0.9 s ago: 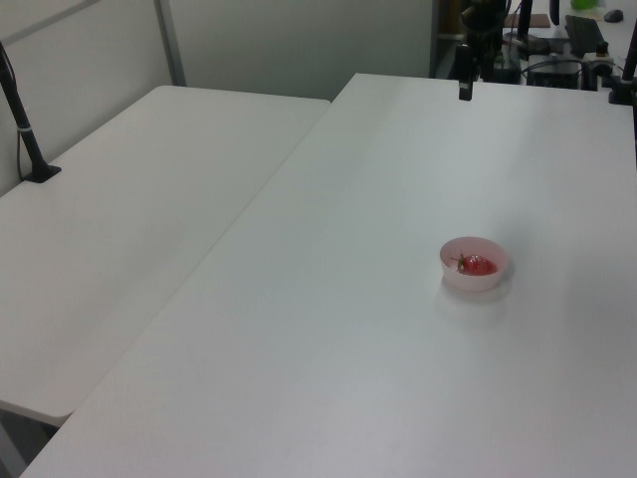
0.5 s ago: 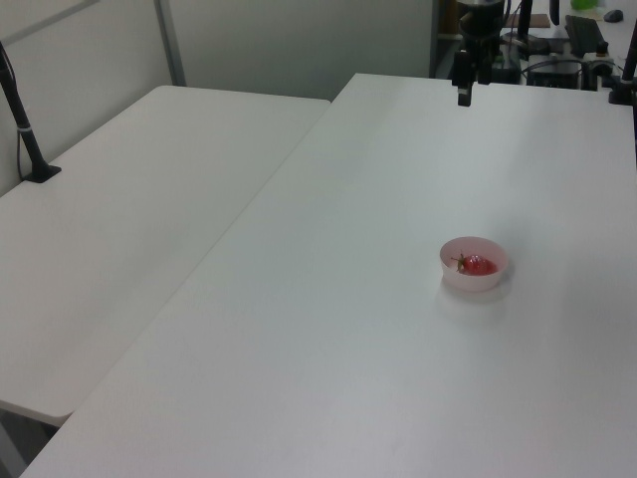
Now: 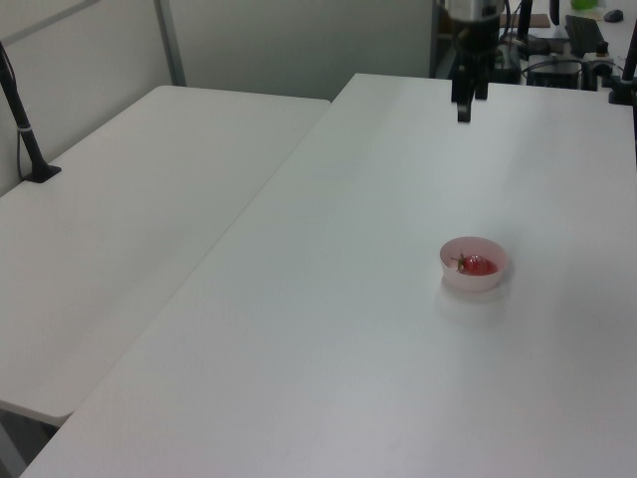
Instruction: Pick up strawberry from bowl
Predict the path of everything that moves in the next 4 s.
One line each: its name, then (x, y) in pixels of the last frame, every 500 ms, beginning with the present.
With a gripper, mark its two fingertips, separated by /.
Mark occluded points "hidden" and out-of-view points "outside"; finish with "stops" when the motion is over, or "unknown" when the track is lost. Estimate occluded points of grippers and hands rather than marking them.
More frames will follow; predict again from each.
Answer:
red strawberry: (477, 266) (477, 266) (477, 266) (476, 266) (474, 265) (473, 229) (489, 182) (495, 194) (506, 195)
gripper: (480, 104)/(465, 125) (467, 189)/(457, 214) (463, 241)/(455, 267) (477, 257)/(470, 283) (472, 266)/(468, 280) (466, 235)/(461, 248) (480, 174)/(475, 183) (495, 178)/(488, 190) (485, 111)/(470, 129)

